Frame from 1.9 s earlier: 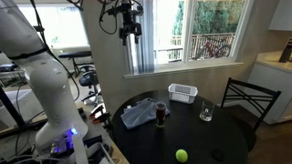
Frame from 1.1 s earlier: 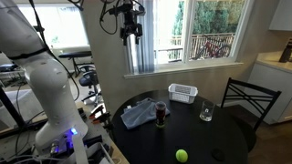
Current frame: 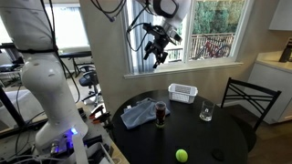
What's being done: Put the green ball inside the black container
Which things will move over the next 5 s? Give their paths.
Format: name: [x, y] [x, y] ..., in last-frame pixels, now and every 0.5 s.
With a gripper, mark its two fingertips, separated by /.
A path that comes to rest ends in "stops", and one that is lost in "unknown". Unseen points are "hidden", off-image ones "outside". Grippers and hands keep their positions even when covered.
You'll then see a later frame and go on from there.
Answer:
gripper: [154, 68]/[145, 60] [165, 87]/[157, 78] [173, 101]/[167, 91] [167, 98]/[162, 89] [168, 99]/[163, 90] [182, 113]/[178, 104] [191, 123]/[188, 114] [197, 135]/[193, 125] [197, 141]/[193, 132] [197, 141]/[193, 132] [187, 150]/[184, 140]

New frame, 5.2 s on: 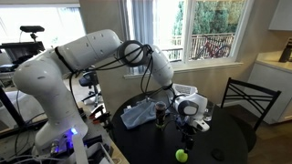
green tennis ball: [182, 156] [182, 156] [182, 156] [182, 153] [181, 143] [178, 126] [177, 121] [175, 114] [173, 104] [166, 104] [162, 105]
gripper: [186, 153]/[183, 143] [184, 156]/[182, 146] [184, 161]/[181, 151] [183, 160]/[181, 153] [182, 147]/[181, 141] [179, 130]/[177, 124] [178, 125]/[176, 119] [177, 121]/[174, 115] [175, 109]/[172, 103] [167, 109]/[165, 102] [163, 109]/[160, 102]

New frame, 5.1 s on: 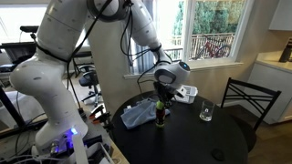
gripper: [163, 109]/[160, 102] [162, 109]/[159, 102] [160, 108]/[157, 100] [162, 106]/[160, 98] [165, 103]/[162, 95] [165, 103]/[162, 95] [166, 103]/[164, 95] [166, 104]/[163, 96] [163, 105]/[160, 97] [163, 107]/[159, 96] [164, 107]/[160, 96]

